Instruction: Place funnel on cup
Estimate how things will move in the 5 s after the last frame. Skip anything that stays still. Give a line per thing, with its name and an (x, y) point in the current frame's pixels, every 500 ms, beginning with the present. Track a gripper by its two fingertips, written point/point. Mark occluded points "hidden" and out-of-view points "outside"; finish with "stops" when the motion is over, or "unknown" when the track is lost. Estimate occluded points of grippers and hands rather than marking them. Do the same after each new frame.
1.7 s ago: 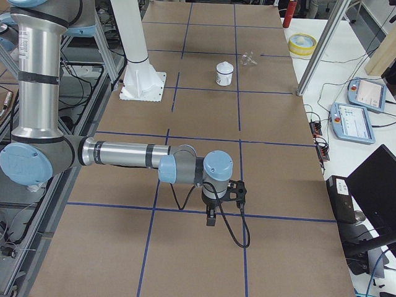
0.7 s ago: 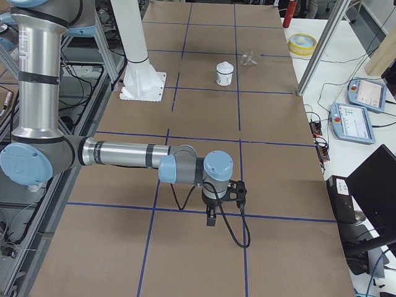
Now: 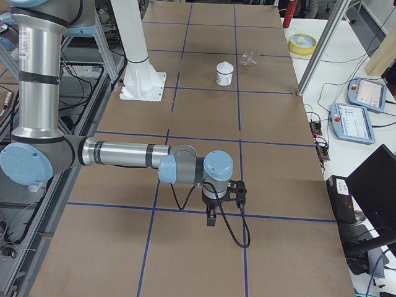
robot's left gripper: outside (251, 6)/(251, 10) (247, 32)/(250, 37) (237, 53)/(242, 60) (229, 60)/(234, 67) (227, 60)/(232, 67) (224, 61)/(228, 68) stops

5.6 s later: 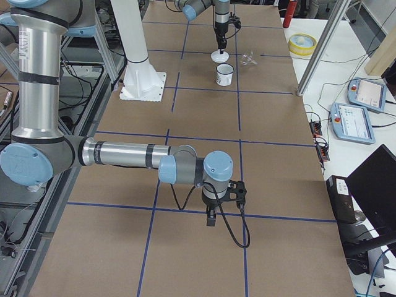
white round lid: (220, 56) (210, 64) (200, 72) (194, 77) stops
robot's left gripper: (216, 52)/(217, 55) (200, 62)/(201, 65) (193, 72)/(194, 76) (193, 74)/(194, 77) (196, 66)/(199, 74) (224, 44)/(226, 51) (241, 36)/(247, 40) (250, 47)/(260, 44) (244, 54)/(255, 51) (245, 56)/(254, 52) (248, 55)/(254, 53)

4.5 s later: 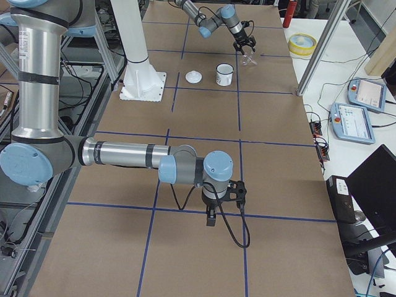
clear funnel: (248, 59) (248, 59) (248, 58) (248, 56) (243, 44) (239, 32) (233, 41) (226, 53) (222, 61) (222, 64) (222, 66)
robot's left gripper: (245, 56)/(254, 53) (248, 55)/(254, 53) (248, 55)/(253, 54) (253, 50)/(253, 49) (251, 35)/(251, 35) (244, 31)/(245, 31) (239, 45)/(240, 45) (232, 58)/(232, 58) (227, 66)/(227, 66) (225, 70)/(225, 71) (225, 71)/(226, 72)

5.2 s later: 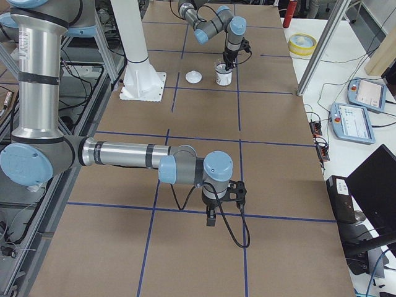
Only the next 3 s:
robot's left gripper: (226, 71)/(226, 72) (227, 64)/(231, 70) (235, 34)/(238, 42) outside/(240, 6) outside outside outside

